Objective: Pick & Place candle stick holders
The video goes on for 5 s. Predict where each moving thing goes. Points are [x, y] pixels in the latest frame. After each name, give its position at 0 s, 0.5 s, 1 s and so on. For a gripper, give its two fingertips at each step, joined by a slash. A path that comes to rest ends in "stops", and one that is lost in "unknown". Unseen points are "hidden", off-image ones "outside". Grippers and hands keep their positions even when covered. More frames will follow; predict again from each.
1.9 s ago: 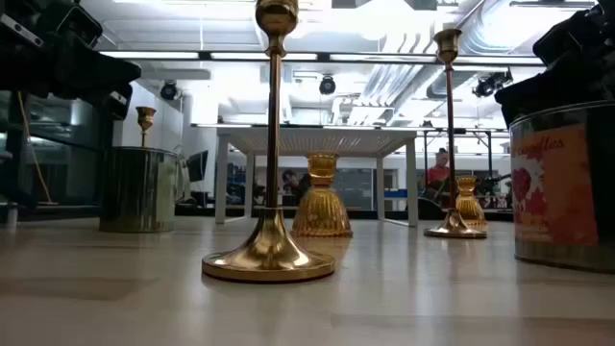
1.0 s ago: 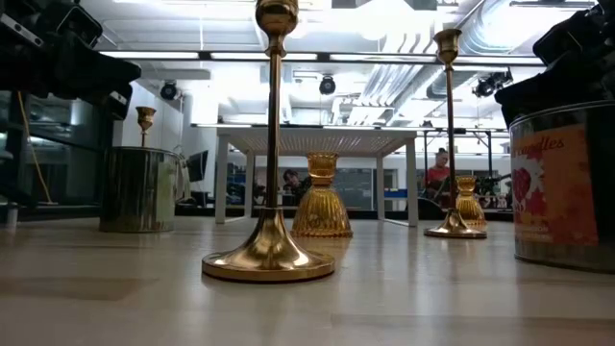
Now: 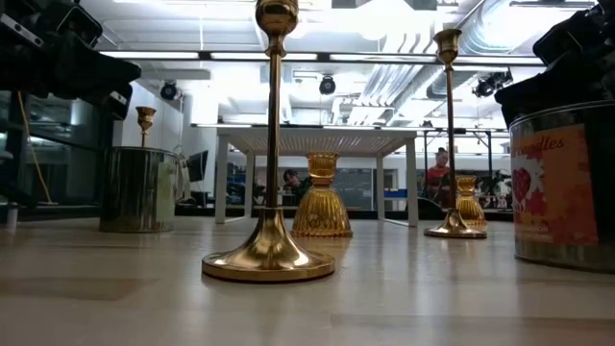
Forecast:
robot's right gripper: [496, 99]/[496, 99] [496, 99]/[496, 99] [496, 99]/[496, 99] [496, 99]/[496, 99] [496, 99]/[496, 99] [496, 100]/[496, 100] [496, 99]/[496, 99] [497, 98]/[497, 98] [486, 107]/[485, 109] [486, 108]/[469, 123] [467, 93]/[451, 110]

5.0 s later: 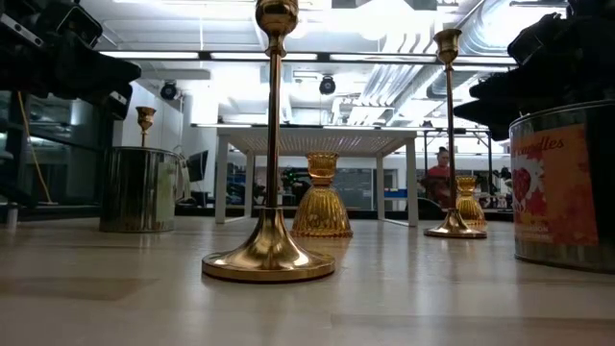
tall brass candlestick holder: [452, 136] [452, 136] [452, 136] [452, 136] [451, 137] [435, 98] [404, 33] [386, 40] [370, 65] [362, 84] [365, 92]
robot's right gripper: [467, 93]/[451, 110] [449, 81]/[435, 98] [441, 84]/[433, 95] [439, 87]/[436, 91] [438, 88]/[437, 89] [422, 54]/[421, 55] outside [371, 17]/[371, 18] [362, 57]/[363, 57] [360, 72]/[360, 72] [361, 75]/[361, 75]

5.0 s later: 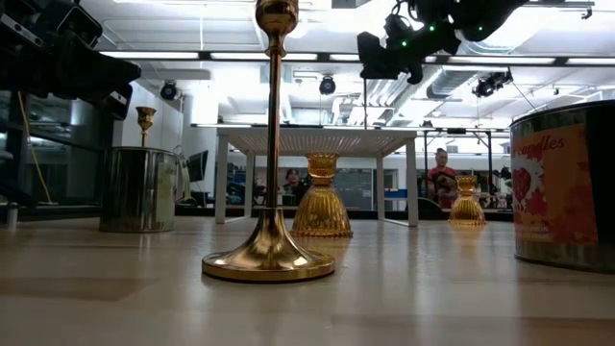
robot's right gripper: [361, 75]/[361, 75] [361, 76]/[362, 76] [361, 76]/[362, 77] [357, 75]/[366, 78] [353, 67]/[370, 74] [381, 58]/[395, 67] [467, 74]/[486, 89] [565, 84]/[586, 94] outside outside outside

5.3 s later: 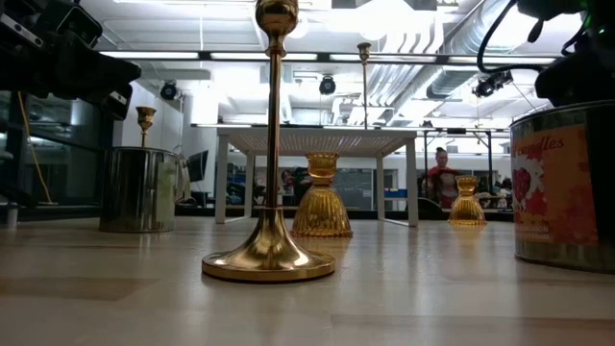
stainless steel pitcher: hidden hidden [470, 193] [474, 194] [488, 195] [497, 195] [503, 195] [506, 195] [509, 195] [513, 195] [518, 195]
robot's right gripper: outside [600, 171]/outside [503, 186]/[552, 195] [501, 180]/[545, 191] [518, 168]/[555, 172] [524, 170]/[560, 172] [532, 170]/[553, 172] [537, 170]/[550, 171] [544, 171]/[549, 171] [545, 171]/[549, 171] [549, 171]/[549, 171]

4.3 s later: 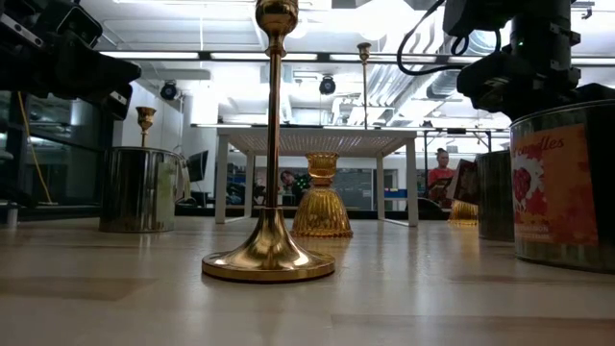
stainless steel pitcher: [511, 195] [516, 195] [520, 195] [525, 195] [517, 186] [479, 145] [432, 99] [394, 73] [379, 90] [374, 104] [374, 109]
robot's right gripper: [544, 170]/[549, 171] [548, 171]/[548, 171] [553, 165]/[553, 165] [552, 160]/[552, 160] [540, 148]/[541, 148] [512, 124]/[512, 124] [458, 76]/[458, 76] [415, 55]/[415, 55] [396, 70]/[396, 70] [391, 85]/[391, 85] [389, 95]/[390, 95]

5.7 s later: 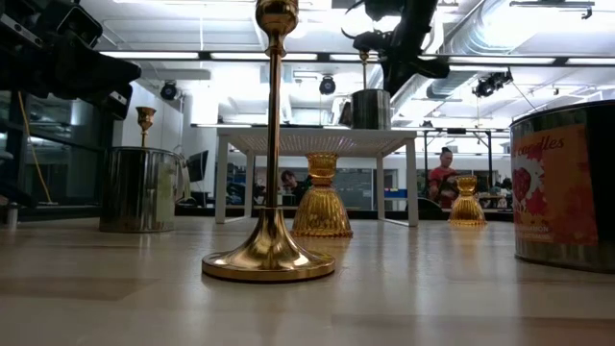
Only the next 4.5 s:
robot's right gripper: [386, 102]/[386, 102] [396, 105]/[396, 105] [394, 103]/[394, 103] [390, 101]/[390, 101] [385, 99]/[388, 100] [386, 87]/[397, 91] [431, 75]/[444, 77] [463, 116]/[482, 117] [458, 150]/[491, 148] [454, 175]/[490, 174]

